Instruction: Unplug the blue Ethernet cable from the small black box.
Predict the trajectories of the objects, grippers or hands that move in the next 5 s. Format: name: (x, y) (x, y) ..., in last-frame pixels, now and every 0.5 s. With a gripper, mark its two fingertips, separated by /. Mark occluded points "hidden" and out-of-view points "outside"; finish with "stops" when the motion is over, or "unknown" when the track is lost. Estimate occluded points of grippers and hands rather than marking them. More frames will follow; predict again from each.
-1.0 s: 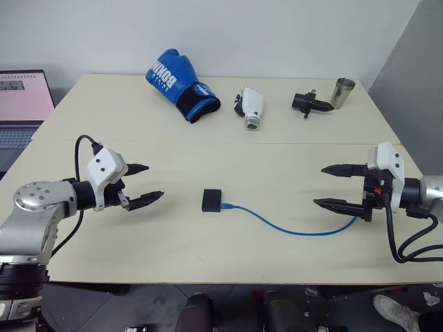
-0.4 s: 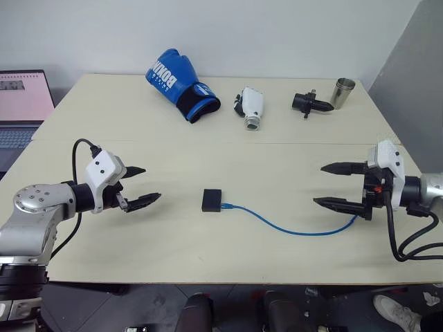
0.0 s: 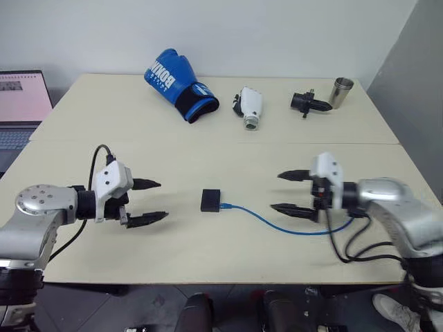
small black box: (212, 200) (212, 200) (212, 200) (217, 194) (209, 175) (204, 172) (204, 172) (206, 178) (213, 164) stops
blue Ethernet cable: (309, 234) (309, 234) (309, 234) (310, 234) (307, 217) (304, 212) (305, 212) (305, 217) stops
left gripper: (161, 185)/(169, 213) (168, 190)/(172, 220) (170, 192)/(174, 223) (176, 187)/(185, 210) (198, 177)/(206, 185) (206, 177)/(208, 181) (207, 177)/(209, 181) (208, 182)/(210, 185) (213, 169)/(214, 173) stops
right gripper: (278, 176)/(270, 205) (245, 189)/(237, 215) (230, 199)/(226, 214) (233, 198)/(232, 203) (228, 177)/(228, 183) (224, 174)/(224, 180) (224, 173)/(225, 179) (227, 169)/(228, 185) (240, 158)/(236, 174) (237, 161)/(230, 175) (231, 166)/(226, 178)

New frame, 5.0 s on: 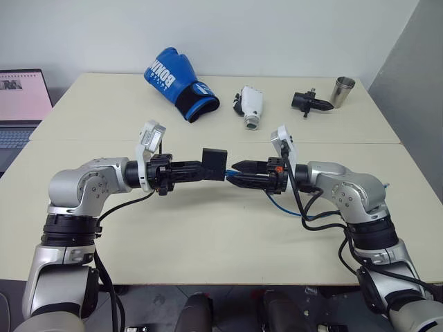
small black box: (214, 165) (215, 165) (215, 165) (216, 164) (214, 163) (207, 157) (204, 161) (200, 156) (174, 147) (171, 157) (174, 167)
blue Ethernet cable: (305, 216) (305, 216) (305, 216) (305, 217) (307, 220) (311, 230) (332, 217) (343, 214) stops
left gripper: (214, 169)/(215, 172) (215, 169)/(215, 172) (215, 169)/(216, 172) (216, 169)/(217, 172) (214, 168)/(215, 171) (208, 162)/(208, 166) (205, 166)/(205, 169) (201, 160)/(202, 164) (174, 149)/(179, 152) (169, 157)/(177, 162) (160, 162)/(181, 170)
right gripper: (231, 166)/(226, 178) (228, 167)/(224, 179) (228, 166)/(226, 177) (229, 168)/(226, 175) (232, 171)/(230, 175) (244, 176)/(243, 180) (287, 150)/(285, 152) (286, 139)/(281, 146) (257, 151)/(243, 175) (255, 155)/(242, 180) (251, 156)/(239, 183)

